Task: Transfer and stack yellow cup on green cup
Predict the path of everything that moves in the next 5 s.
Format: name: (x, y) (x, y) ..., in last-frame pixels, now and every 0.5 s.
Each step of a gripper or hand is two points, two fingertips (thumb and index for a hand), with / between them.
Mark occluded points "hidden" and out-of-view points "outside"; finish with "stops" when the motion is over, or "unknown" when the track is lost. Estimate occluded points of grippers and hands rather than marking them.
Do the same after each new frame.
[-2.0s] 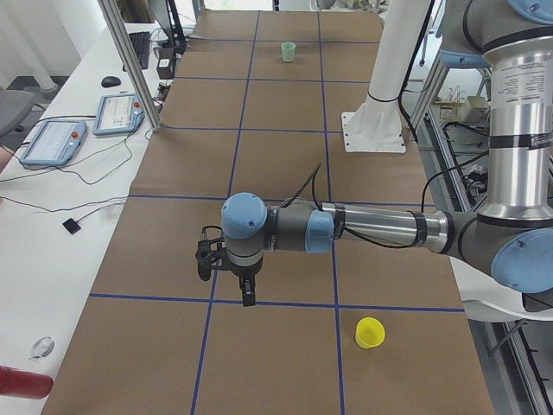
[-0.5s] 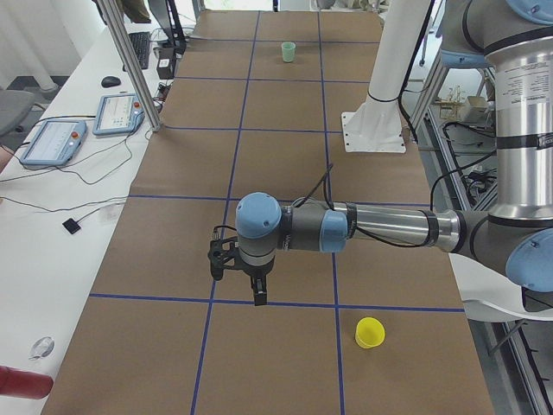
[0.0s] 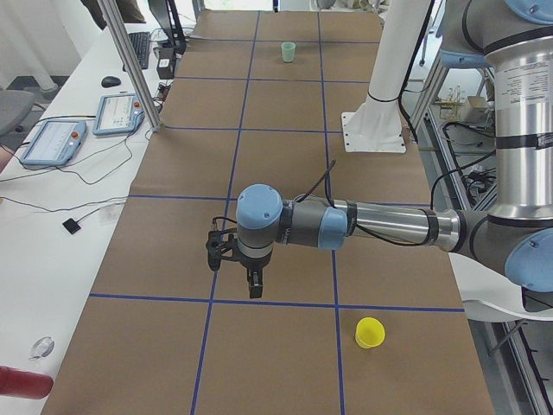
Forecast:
robot's left gripper: (254, 293)/(253, 261) (250, 272)/(244, 245) (257, 276)/(240, 257) (291, 300)/(264, 289) (334, 292)/(304, 293) (364, 296)/(336, 302) (376, 309)/(348, 317) (379, 312)/(352, 321) (378, 318)/(350, 327) (378, 331)/(351, 339) (379, 339)/(353, 347)

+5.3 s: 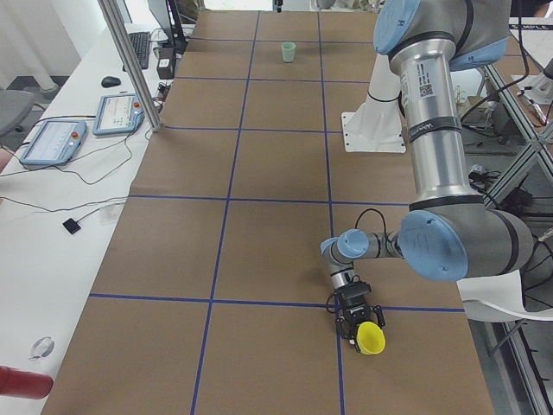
yellow cup: (370, 338) (370, 335) (344, 324) (295, 291) (247, 242) (226, 192) (224, 153) (238, 126) (251, 111) (262, 99) (270, 92)
robot's left gripper: (379, 344)/(358, 351) (385, 344)/(364, 351) (366, 340)/(343, 343) (310, 316)/(290, 313) (257, 263)/(243, 255) (229, 211)/(225, 199) (221, 173)/(224, 161) (234, 136)/(242, 127) (249, 117)/(260, 111) (258, 106)/(271, 101) (263, 105)/(276, 100)
robot's right gripper: (280, 18)/(277, 12) (281, 19)/(278, 12) (281, 20)/(279, 13) (281, 20)/(278, 14) (277, 19)/(273, 13) (273, 19)/(270, 12) (273, 19)/(269, 12) (271, 21)/(267, 14) (265, 28)/(259, 22) (265, 36)/(260, 33) (270, 50)/(265, 48)

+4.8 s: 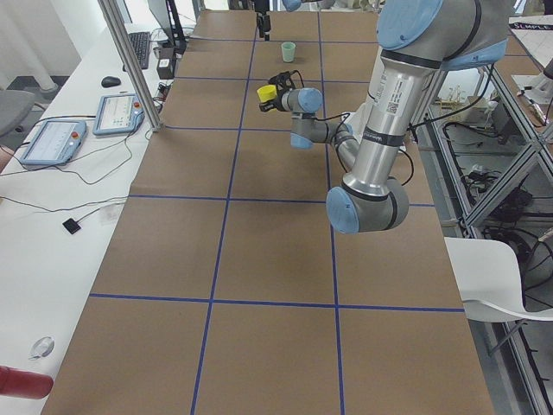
yellow cup: (267, 93) (274, 91) (280, 89) (286, 86) (290, 84) (290, 83) (290, 83) (290, 83) (290, 82) (285, 75) (280, 63)
robot's left gripper: (261, 105)/(273, 100) (266, 103)/(279, 98) (277, 102)/(289, 96) (282, 96)/(295, 92) (283, 93)/(296, 90) (284, 92)/(297, 90) (285, 92)/(298, 89) (284, 92)/(298, 89) (284, 92)/(298, 89) (283, 92)/(301, 88) (283, 90)/(302, 86)
robot's right gripper: (267, 42)/(262, 40) (272, 56)/(268, 54) (277, 63)/(274, 62) (283, 69)/(280, 68) (289, 74)/(286, 73) (291, 79)/(288, 78) (293, 84)/(290, 83) (293, 87)/(292, 86) (291, 85)/(291, 85) (290, 81)/(290, 81) (278, 58)/(278, 58)

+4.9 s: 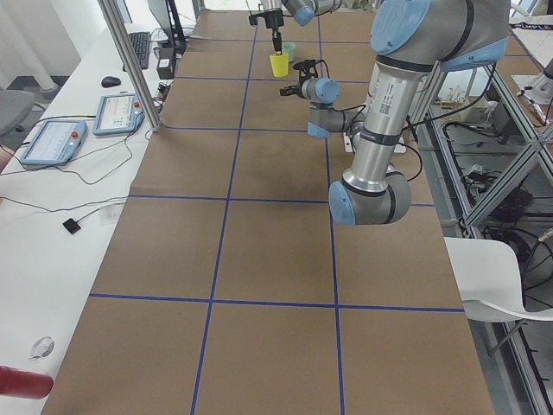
yellow cup: (279, 65) (282, 55) (285, 45) (289, 35) (288, 36) (287, 36) (287, 37) (287, 37) (287, 38) (289, 48) (289, 48)
green-handled reacher tool: hidden hidden hidden hidden hidden hidden hidden hidden (477, 203) (488, 220) (483, 214)
hand on the left: outside outside outside outside outside outside outside outside (484, 128)/(473, 143) (501, 142)/(487, 158) (493, 131)/(480, 145)
hand on the right: outside outside outside outside outside outside outside outside (486, 156)/(480, 162) (486, 189)/(480, 190) (481, 185)/(476, 188)
robot's right gripper: (282, 65)/(282, 65) (273, 43)/(273, 43) (285, 40)/(285, 40) (294, 37)/(294, 37) (294, 39)/(294, 38) (292, 37)/(292, 37) (290, 38)/(291, 37) stops

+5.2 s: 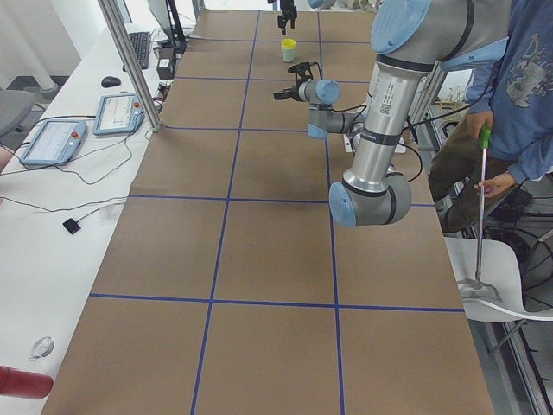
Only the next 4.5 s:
green-handled reacher tool: (481, 212) (465, 181) (462, 176) hidden hidden hidden hidden hidden hidden (480, 130)
hand on the left: (490, 128)/(478, 141) (471, 98)/(460, 107) outside outside outside outside outside outside outside (467, 117)/(461, 131)
hand on the right: (480, 183)/(474, 187) (463, 148)/(461, 156) (458, 144)/(458, 152) outside outside outside outside outside outside outside
robot's left gripper: (274, 96)/(292, 91) (236, 128)/(252, 122) (213, 180)/(226, 169) (210, 236)/(220, 214) (225, 296)/(233, 267) (227, 294)/(234, 265) (226, 289)/(233, 260) stops
robot's right gripper: (284, 40)/(292, 35) (272, 36)/(280, 30) (263, 30)/(268, 24) (261, 24)/(263, 18) (263, 20)/(264, 13) (264, 20)/(265, 12) (266, 24)/(266, 16) stops

